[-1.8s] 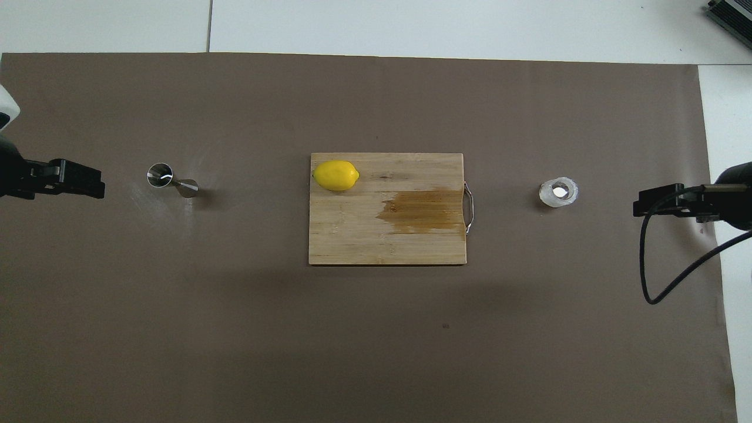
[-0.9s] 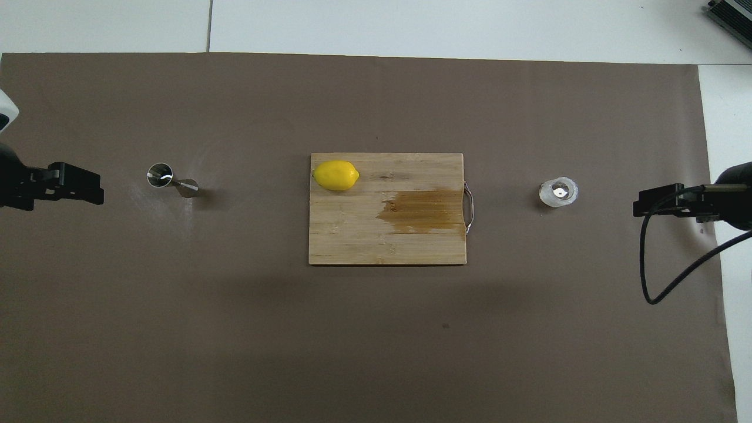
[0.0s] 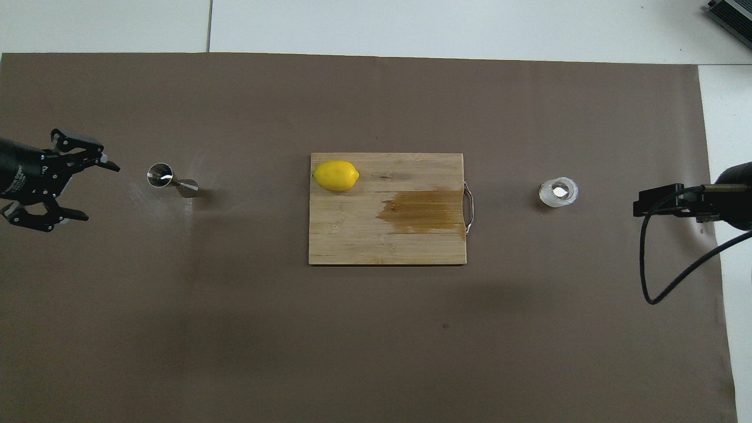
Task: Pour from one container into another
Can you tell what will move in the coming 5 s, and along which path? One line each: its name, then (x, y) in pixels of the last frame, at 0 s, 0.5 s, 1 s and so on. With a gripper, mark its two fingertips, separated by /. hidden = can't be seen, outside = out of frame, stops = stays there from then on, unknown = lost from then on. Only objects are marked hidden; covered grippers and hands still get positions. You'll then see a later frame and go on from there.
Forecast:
robot's left gripper: (111, 168)/(81, 214) (110, 156)/(108, 207) (127, 153)/(132, 201) (136, 150)/(141, 197) (140, 151)/(145, 197) (138, 151)/(143, 198) (146, 164)/(151, 209) (151, 161)/(160, 204) (154, 161)/(164, 204) (161, 158)/(171, 201) (161, 159)/(171, 202)

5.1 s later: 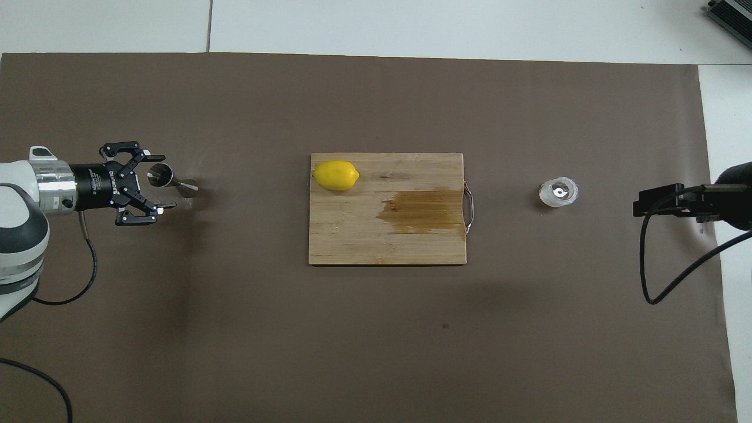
metal jigger: (172, 181) (172, 181) (172, 181) (170, 182) (167, 183) (168, 178) (197, 169) (267, 160) (328, 173) (379, 194) (401, 202)
robot's left gripper: (160, 159)/(171, 202) (161, 158)/(172, 201) (162, 159)/(173, 199) (171, 169)/(176, 188) (176, 174)/(178, 182) (180, 172)/(182, 180) (212, 160)/(214, 169) (285, 150)/(287, 159) (366, 148)/(372, 155) (388, 177)/(395, 182) (411, 183)/(417, 189)

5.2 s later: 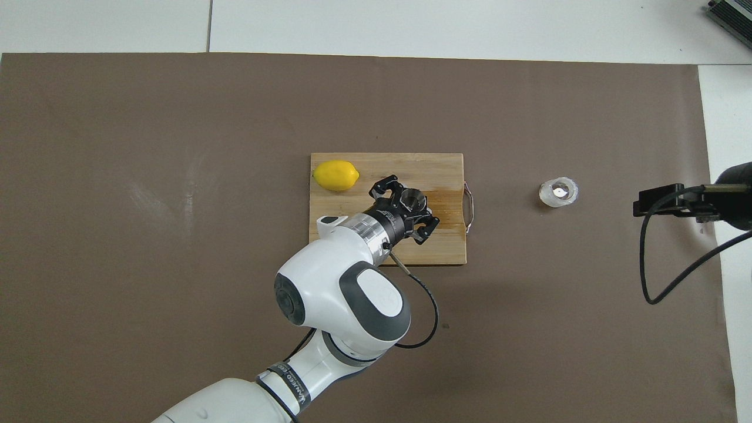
metal jigger: (410, 204) (421, 207) stops
robot's left gripper: (420, 188)/(425, 194) (430, 191)/(436, 198) (426, 187)/(439, 201) (424, 186)/(440, 202) (417, 181)/(445, 209) (419, 170)/(451, 203) (393, 123)/(432, 159) (343, 83)/(372, 128) (288, 108)/(293, 161) (252, 110)/(241, 161) (198, 124)/(168, 167)
robot's right gripper: (698, 214)/(639, 209) (698, 214)/(639, 209) (698, 214)/(639, 209) (698, 214)/(639, 209) (698, 214)/(639, 209) (698, 214)/(639, 209) (698, 214)/(639, 209) (705, 228)/(646, 227) (738, 203)/(697, 239) (706, 174)/(690, 224) (625, 177)/(625, 221)

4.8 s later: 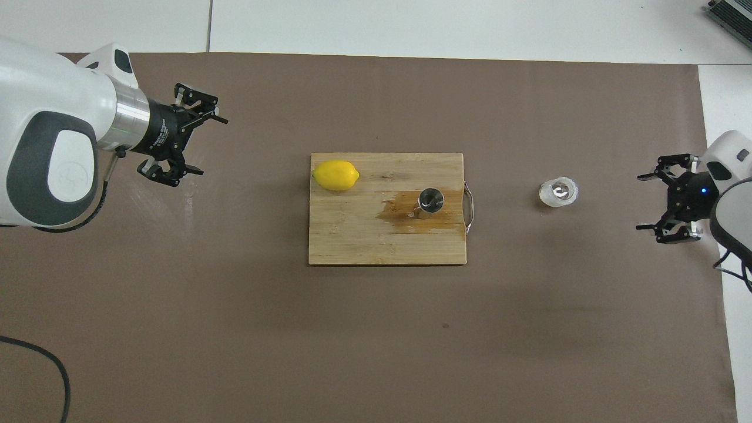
small clear glass: (558, 193) (558, 193) (558, 193) (558, 193) (557, 192) (557, 189) (543, 176) (496, 173) (472, 188) (457, 196) (456, 196)
robot's left gripper: (218, 122)/(196, 168) (144, 130)/(97, 159) (86, 178)/(23, 187) (74, 191)/(7, 198) (76, 192)/(9, 198) (78, 192)/(11, 198) (79, 191)/(13, 198) (83, 191)/(18, 198) (79, 195)/(13, 201) (71, 200)/(3, 208) (70, 202)/(2, 209)
robot's right gripper: (640, 179)/(640, 224) (596, 177)/(593, 218) (570, 179)/(564, 216) (555, 172)/(547, 209) (553, 175)/(546, 209) (551, 181)/(546, 201) (536, 164)/(531, 187) (493, 162)/(489, 187) (470, 176)/(471, 201) (460, 183)/(462, 208) (461, 181)/(465, 206)

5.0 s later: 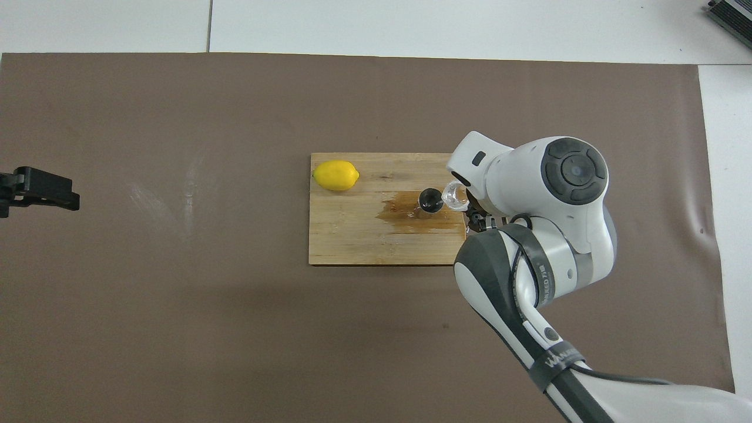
robot's right gripper: (461, 181)/(465, 206) (457, 178)/(462, 203) (454, 174)/(461, 199) (458, 172)/(465, 196) (459, 171)/(468, 195) (455, 173)/(465, 197) (456, 175)/(465, 198) (456, 175)/(465, 198) (456, 172)/(464, 196) (460, 170)/(466, 195) (485, 161)/(486, 187)

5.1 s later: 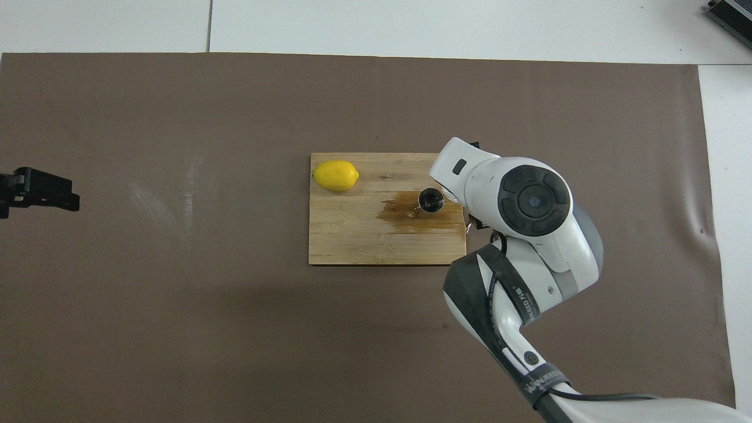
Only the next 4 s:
small clear glass: (455, 190) (543, 180) (554, 190) (548, 199) stops
robot's right gripper: (497, 158)/(497, 184) (541, 167)/(539, 192) (547, 185)/(546, 208) (541, 189)/(539, 210) (545, 171)/(541, 211) (552, 180)/(540, 220) (568, 204)/(541, 231) (611, 225)/(569, 235) (702, 219)/(644, 222)

